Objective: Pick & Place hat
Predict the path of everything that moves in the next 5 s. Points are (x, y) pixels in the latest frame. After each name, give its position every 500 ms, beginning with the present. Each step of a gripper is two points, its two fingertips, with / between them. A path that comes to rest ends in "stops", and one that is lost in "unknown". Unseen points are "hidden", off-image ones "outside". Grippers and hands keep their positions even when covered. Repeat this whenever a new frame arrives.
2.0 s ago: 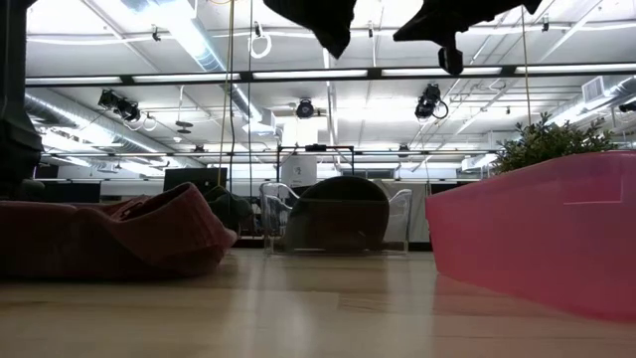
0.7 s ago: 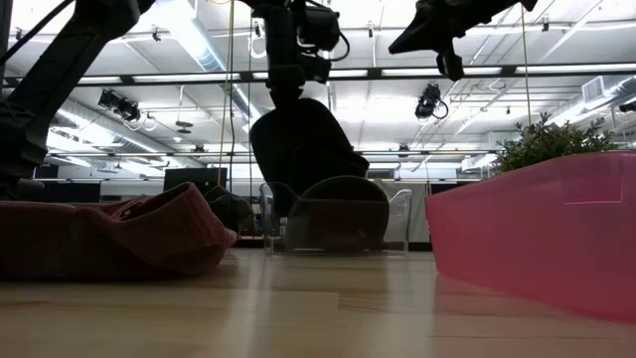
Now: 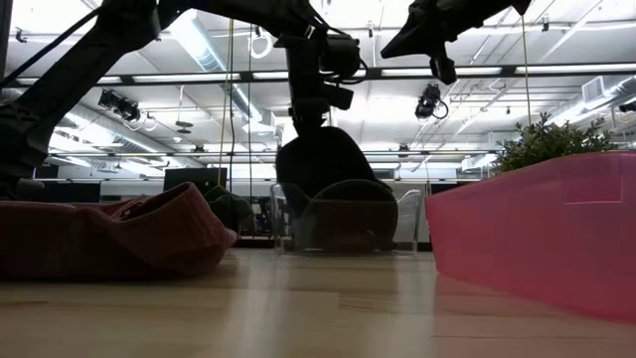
black baseball cap: (329, 186) (332, 201) (348, 205) (350, 204) stops
dark green baseball cap: (209, 218) (209, 218) (209, 218) (209, 218) (209, 218) (209, 218) (209, 218) (209, 218) (209, 219) (204, 195) (199, 172)
olive brown baseball cap: (348, 217) (350, 219) (362, 220) stops
left gripper: (309, 150)/(313, 149) (321, 177)/(325, 176) (341, 183)/(345, 182) (324, 152)/(327, 150) (307, 122)/(310, 119) (264, 118)/(268, 115) (196, 169)/(201, 167) (198, 207)/(205, 205) (197, 219)/(203, 218) (194, 179)/(199, 177) (190, 138)/(195, 136)
right gripper: (381, 57)/(381, 53) (379, 54)/(379, 50) (379, 55)/(379, 51) (381, 49)/(381, 45) (384, 43)/(384, 38) (386, 44)/(385, 36) (388, 48)/(385, 36) (388, 48)/(385, 36) (388, 48)/(385, 36) (385, 44)/(382, 32) (383, 40)/(380, 28)

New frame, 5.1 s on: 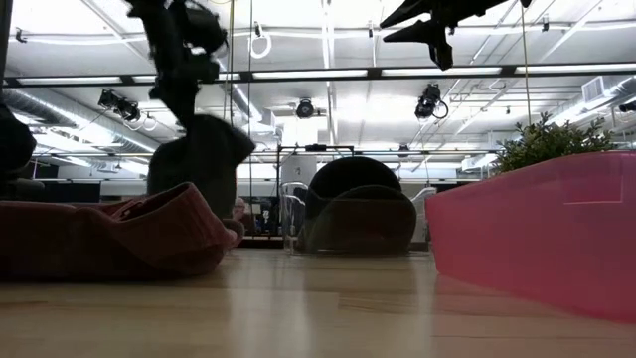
dark green baseball cap: (198, 167) (206, 127) (214, 88) (227, 36) (233, 8) (226, 1) (221, 0) (221, 0) (223, 0) (219, 0) hidden
left gripper: (190, 130)/(194, 128) (199, 92)/(203, 89) (209, 54)/(213, 49) outside outside outside outside outside outside outside outside
right gripper: (383, 40)/(380, 27) (367, 47)/(362, 20) (352, 55)/(345, 13) (327, 50)/(322, 4) (292, 35)/(294, 0) (278, 22)/(283, 0) (284, 7)/(289, 0) (292, 0)/(297, 0) (298, 0)/(302, 0) (298, 0)/(302, 0) outside

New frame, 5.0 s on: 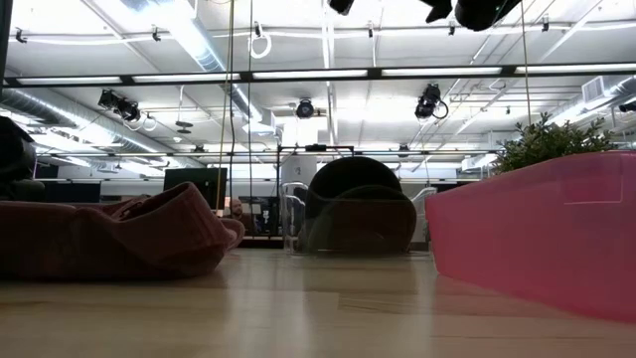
dark green baseball cap: hidden hidden (325, 0) (333, 0) (335, 0) (333, 0) (331, 0) (321, 2) (315, 13) (326, 43) (343, 93)

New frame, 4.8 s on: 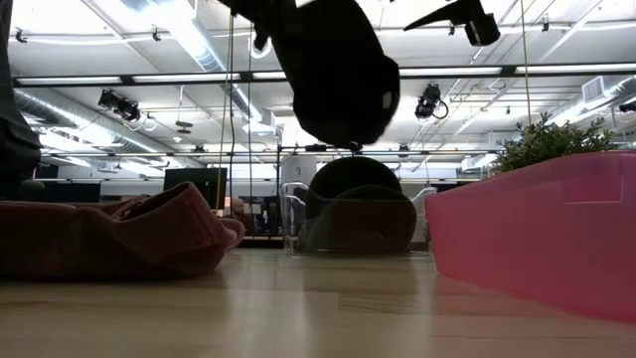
dark green baseball cap: (339, 72) (350, 125) (354, 168) (356, 199) (359, 194) (360, 186) stops
left gripper: (303, 48)/(307, 44) (323, 104)/(327, 100) (334, 150)/(338, 146) (339, 183)/(344, 180) (330, 182)/(352, 170) (325, 160)/(350, 141) (284, 155)/(306, 141) (233, 155)/(252, 150) (183, 156)/(199, 158) (157, 190)/(161, 188) (135, 228)/(159, 226)
right gripper: (403, 29)/(391, 1) (404, 31)/(395, 11) (404, 31)/(395, 11) (403, 31)/(395, 12) (403, 31)/(395, 12) (403, 31)/(395, 12) (401, 39)/(391, 18) (398, 49)/(386, 25) (395, 59)/(381, 33) (371, 66)/(357, 40) (367, 65)/(355, 38)

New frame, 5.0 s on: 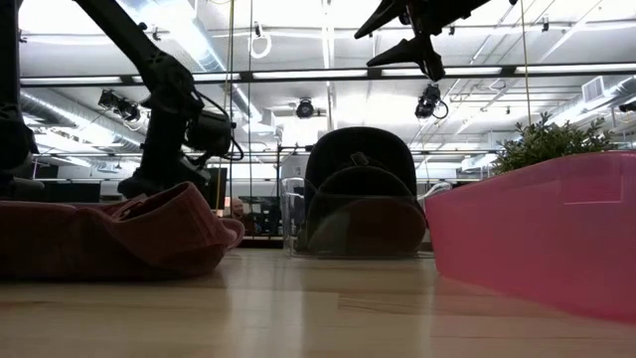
pink baseball cap: (189, 232) (203, 171) (217, 110) (236, 51) (274, 9) (307, 10) (330, 2) (339, 0) (346, 0) (380, 2) (420, 6)
left gripper: (135, 228)/(159, 226) (167, 165)/(183, 161) (199, 101)/(208, 96) (231, 41)/(234, 36) (262, 2)/(264, 0) (290, 2)/(292, 0) (307, 0)/(309, 0) (307, 0)/(309, 0) (294, 4)/(292, 0) (284, 9)/(280, 0) (274, 15)/(270, 0)
right gripper: (367, 65)/(355, 38) (365, 63)/(353, 36) (363, 62)/(351, 34) (358, 58)/(347, 26) (337, 43)/(335, 2) (320, 24)/(328, 0) outside outside outside outside outside

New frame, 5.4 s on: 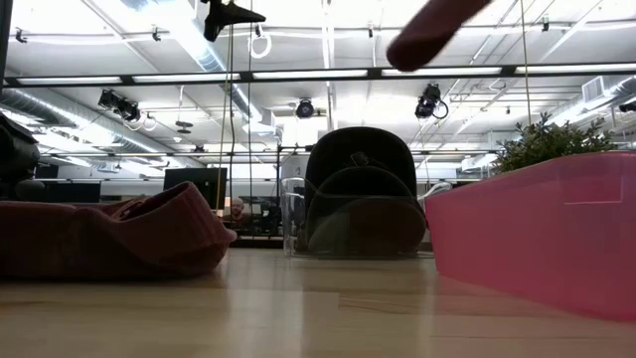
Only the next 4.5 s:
pink baseball cap: (452, 8) (548, 87) (573, 112) (606, 154) (611, 184) (604, 214) (596, 244) stops
left gripper: (266, 19)/(261, 0) (266, 19)/(261, 0) (264, 25)/(268, 0) (263, 27)/(270, 1) (263, 28)/(270, 3) (267, 33)/(275, 8) (271, 39)/(280, 14) (269, 43)/(278, 18) (225, 69)/(236, 43) (187, 100)/(205, 78)
right gripper: outside outside outside (626, 99)/(632, 97) (630, 139)/(634, 137) outside outside outside (567, 55)/(558, 36) (506, 21)/(512, 0)

